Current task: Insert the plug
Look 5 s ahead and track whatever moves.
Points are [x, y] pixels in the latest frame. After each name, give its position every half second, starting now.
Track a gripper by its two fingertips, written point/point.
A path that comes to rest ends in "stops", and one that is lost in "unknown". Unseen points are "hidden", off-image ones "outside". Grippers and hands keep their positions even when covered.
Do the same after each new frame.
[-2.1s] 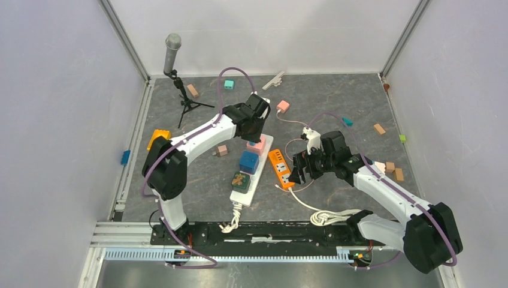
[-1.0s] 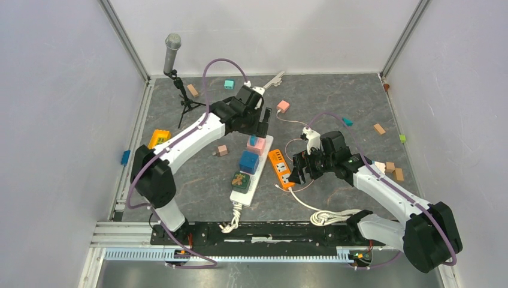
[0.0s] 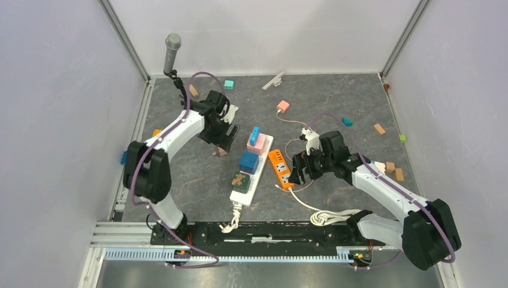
small pink plug adapter: [222, 150] [222, 150] [222, 150] hidden [242, 151] [241, 165] [249, 172] [249, 170] [252, 163] [262, 147] [260, 149]
robot's left gripper: [212, 143]/[228, 151] [213, 149]/[225, 156] [217, 152]/[222, 155] [218, 136]/[224, 139] [241, 155]/[244, 158] [239, 167]/[240, 174] [248, 172]/[249, 179] [248, 174]/[249, 181] [243, 153]/[250, 174] [253, 143]/[261, 163] [261, 148]/[263, 153]
robot's right gripper: [289, 180]/[304, 171] [289, 180]/[304, 171] [289, 178]/[304, 170] [284, 168]/[298, 157] [274, 158]/[281, 143] [263, 172]/[265, 151] [254, 181]/[254, 161] [248, 174]/[248, 172] [255, 164]/[256, 159] [260, 148]/[261, 142] [259, 149]/[259, 143]

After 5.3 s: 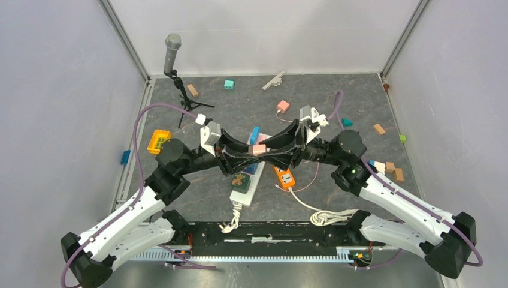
small pink plug adapter: [259, 150] [257, 154] [256, 160] [254, 165] [259, 160] [273, 162] [275, 166] [272, 170] [270, 173] [268, 172] [266, 171]
robot's left gripper: [260, 150]/[261, 156] [253, 160]/[255, 168] [253, 166]/[254, 173] [253, 166]/[254, 173] [248, 153]/[255, 176] [235, 164]/[253, 172] [228, 168]/[247, 165] [234, 166]/[250, 162] [240, 163]/[250, 161] stops
robot's right gripper: [258, 154]/[259, 142] [259, 169]/[261, 141] [257, 170]/[256, 156] [254, 170]/[253, 163] [258, 162]/[258, 157] [272, 162]/[274, 157] [277, 169]/[280, 164] [270, 173]/[273, 169] [269, 176]/[271, 171] [268, 176]/[270, 172] [265, 173]/[267, 168]

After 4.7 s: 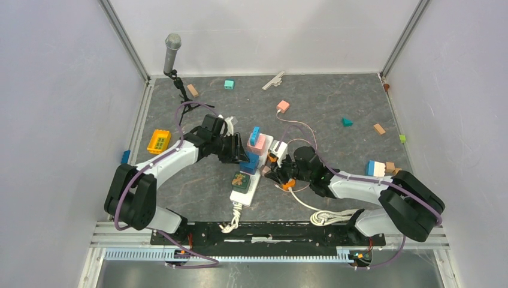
small pink plug adapter: [267, 171] [265, 170] [264, 169] [262, 167] [260, 165] [257, 163] stops
robot's right gripper: [266, 173]/[268, 169] [264, 173]/[267, 169] [263, 173]/[265, 169] [261, 172]/[263, 168] [259, 169]/[261, 165] stops

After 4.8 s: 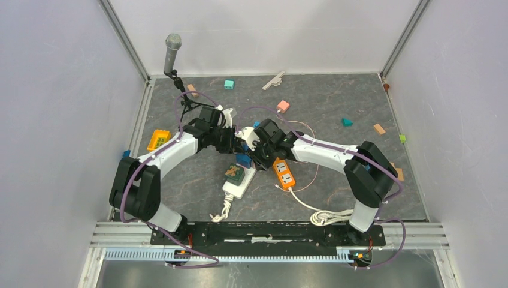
pink charger with cable: [283, 106] [283, 106] [283, 106] [283, 106] [283, 106] [283, 106] [283, 108] [285, 114] [287, 120] [286, 129] [286, 137]
white power strip: [248, 165] [241, 161] [229, 156] [238, 158] stops
robot's left gripper: [241, 155]/[246, 155] [229, 150]/[242, 151] [202, 151]/[224, 153] [198, 149]/[220, 151] [214, 151]/[234, 152] [233, 155]/[252, 155] [234, 148]/[253, 148] [231, 147]/[250, 147] [231, 147]/[250, 148] [248, 156]/[263, 150] [256, 145]/[271, 154]
robot's right gripper: [256, 167]/[258, 163] [250, 162]/[253, 158] [229, 149]/[232, 144] [232, 157]/[241, 142] [253, 153]/[265, 137] [285, 145]/[303, 137] [278, 112]/[296, 106] [277, 114]/[293, 110] [289, 128]/[289, 128] [291, 131]/[291, 131] [293, 137]/[293, 137]

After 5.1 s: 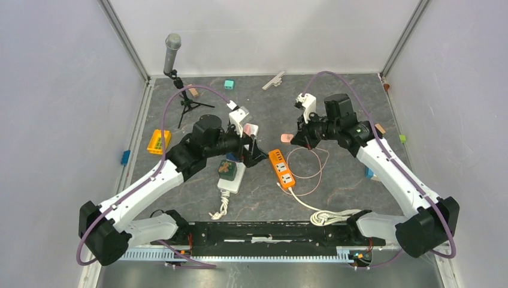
pink charger with cable: [287, 138] [281, 149] [280, 151] [282, 149] [280, 148] hidden hidden hidden hidden hidden hidden
robot's left gripper: [255, 141]/[268, 155] [266, 142]/[271, 164] [280, 146]/[282, 160] [282, 148]/[283, 155] [278, 152]/[283, 155] [264, 146]/[270, 147] [263, 160]/[269, 160] [276, 154]/[282, 154] [279, 149]/[284, 149] [272, 138]/[278, 140] [269, 144]/[275, 144]
robot's right gripper: [292, 140]/[292, 140] [287, 149]/[287, 149] [285, 151]/[285, 151] [285, 155]/[292, 143] [300, 169]/[316, 156] [302, 170]/[320, 159] [291, 188]/[305, 180] [283, 186]/[294, 182] [277, 180]/[288, 174] [292, 171]/[308, 164] [299, 171]/[316, 165]

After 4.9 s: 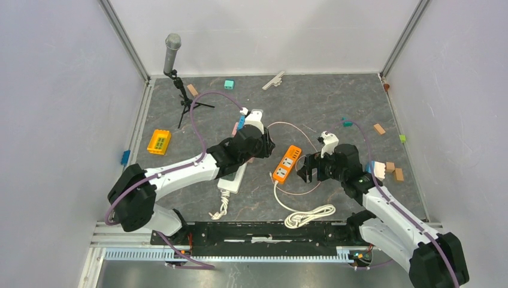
orange power strip: [287, 164] [287, 164] [287, 164] [287, 164] [287, 164] [288, 164] [290, 164] [295, 164] [303, 161] [311, 159] [318, 158]
robot's left gripper: [268, 144]/[274, 144] [277, 146]/[282, 147] [286, 152]/[291, 154] [285, 151]/[290, 153] [284, 153]/[289, 155] [286, 153]/[291, 155] [287, 155]/[292, 158] [293, 155]/[298, 158] [300, 154]/[305, 157] [308, 152]/[314, 154] [314, 151]/[320, 154]
robot's right gripper: [298, 172]/[315, 165] [304, 167]/[323, 162] [308, 165]/[327, 160] [308, 165]/[327, 160] [308, 165]/[327, 160] [308, 166]/[327, 160] [308, 166]/[327, 160] [308, 164]/[327, 159] [313, 152]/[334, 147] [327, 135]/[352, 132] [333, 124]/[359, 121]

